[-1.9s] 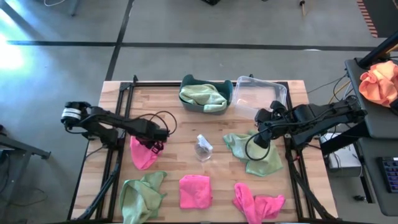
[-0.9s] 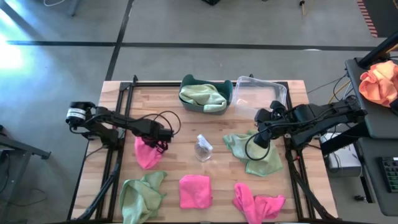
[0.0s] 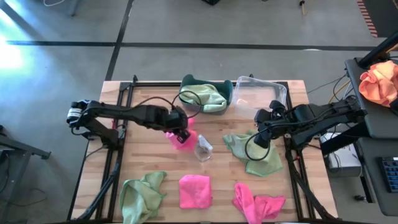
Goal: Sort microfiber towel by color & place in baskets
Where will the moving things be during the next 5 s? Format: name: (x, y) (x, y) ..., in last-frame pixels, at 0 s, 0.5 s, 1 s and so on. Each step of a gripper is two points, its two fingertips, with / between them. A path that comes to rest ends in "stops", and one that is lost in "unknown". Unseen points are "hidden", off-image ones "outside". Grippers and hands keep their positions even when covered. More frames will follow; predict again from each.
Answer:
pink microfiber towel: (182, 135) (196, 126) (209, 118) (221, 110) (227, 107) (232, 105) (231, 107) (231, 108) (230, 110) stops
robot's left gripper: (181, 126)/(181, 126) (190, 114)/(190, 114) (208, 104)/(208, 104) (229, 98)/(229, 98) (233, 95)/(233, 95) stops
robot's right gripper: (256, 125)/(257, 122) (256, 125)/(257, 122) (256, 125)/(257, 122) (260, 123)/(261, 120) (266, 98)/(269, 95) (266, 91)/(270, 89) (257, 92)/(261, 90) (243, 99)/(246, 97) (239, 103)/(241, 101) (241, 103)/(243, 100) (243, 105)/(246, 101)

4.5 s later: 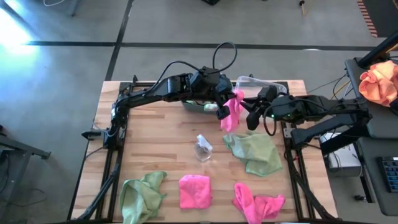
pink microfiber towel: (232, 111) (232, 110) (233, 111) (233, 113) (234, 114) (235, 113) (236, 112) (240, 110) (251, 100) (265, 90) (269, 82)
robot's left gripper: (235, 95)/(235, 95) (235, 95)/(235, 95) (235, 95)/(235, 95) (237, 97)/(237, 97) (238, 100)/(238, 100) (238, 100)/(238, 100) (237, 100)/(237, 100) (229, 101)/(230, 104) (221, 104)/(222, 108) (213, 100)/(214, 104) (211, 100)/(212, 104)
robot's right gripper: (241, 102)/(243, 100) (243, 105)/(245, 101) (241, 107)/(246, 101) (237, 108)/(242, 102) (233, 107)/(238, 101) (234, 105)/(236, 103) (237, 103)/(237, 103) (241, 102)/(241, 102) (262, 84)/(262, 84) (279, 70)/(279, 70) (280, 64)/(280, 64)

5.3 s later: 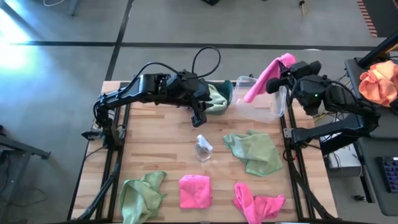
pink microfiber towel: (268, 77) (268, 81) (269, 86) (263, 96) (258, 107) stops
robot's left gripper: (211, 100)/(212, 105) (210, 102)/(211, 107) (210, 102)/(211, 107) (210, 102)/(211, 107) (204, 106)/(206, 110) (191, 105)/(193, 109) (184, 116)/(186, 120) (167, 128)/(169, 132) (167, 133)/(169, 136) (168, 135)/(170, 139) (169, 138)/(170, 142)
robot's right gripper: (279, 61)/(279, 61) (281, 70)/(281, 70) (278, 72)/(281, 70) (277, 72)/(282, 70) (261, 114)/(263, 112) (271, 130)/(272, 127) (263, 140)/(265, 137) (259, 147)/(261, 144) (258, 152)/(259, 150) (259, 151)/(261, 148) (254, 158)/(256, 154)

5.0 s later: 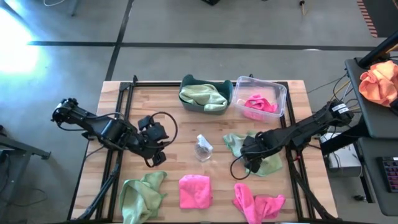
light green microfiber towel: (256, 152) (256, 152) (256, 152) (256, 152) (255, 153) (247, 155) (223, 142) (215, 111) (211, 85) (207, 87) (204, 91)
robot's right gripper: (254, 158)/(256, 154) (254, 159)/(257, 154) (254, 161)/(257, 155) (253, 159)/(257, 153) (254, 157)/(256, 155) (247, 158)/(247, 158) (226, 127)/(226, 127) (216, 91)/(216, 91) (216, 69)/(216, 69) (204, 73)/(204, 73) (204, 71)/(205, 71)

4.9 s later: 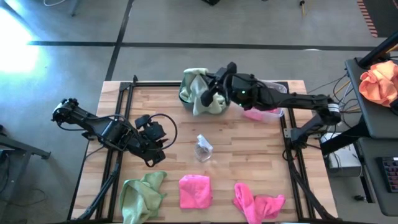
light green microfiber towel: (203, 91) (207, 87) (210, 84) (212, 83) (213, 86) (213, 93) (210, 95) stops
robot's right gripper: (202, 73)/(202, 73) (209, 68)/(210, 68) (212, 63)/(214, 61) (212, 62)/(216, 58) (212, 70)/(217, 65) (212, 90)/(216, 85) (206, 95)/(210, 90) (203, 98)/(207, 93) (210, 99)/(213, 95) (222, 131)/(224, 127) (235, 166)/(238, 162)

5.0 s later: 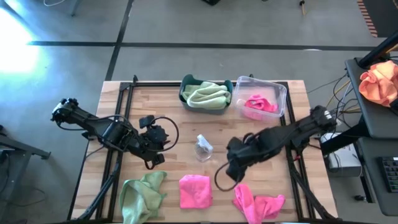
pink microfiber towel: (257, 204) (257, 204) (257, 204) (257, 204) (257, 205) (258, 205) (258, 205) (258, 205) (255, 183) (249, 146) (244, 109)
robot's left gripper: (169, 136)/(170, 140) (170, 137)/(171, 142) (176, 142)/(177, 146) (175, 146)/(176, 150) (175, 146)/(176, 151) (175, 147)/(176, 151) (176, 147)/(177, 151) (176, 148)/(177, 152) (176, 147)/(178, 151) (177, 147)/(178, 151) (177, 136)/(179, 140)
robot's right gripper: (235, 166)/(238, 162) (244, 190)/(246, 184) (248, 194)/(249, 188) (247, 196)/(248, 190) (244, 200)/(245, 195) (244, 200)/(245, 195) (244, 200)/(245, 196) (244, 199)/(244, 199) (242, 185)/(242, 185) (238, 145)/(238, 145) (249, 101)/(249, 101)

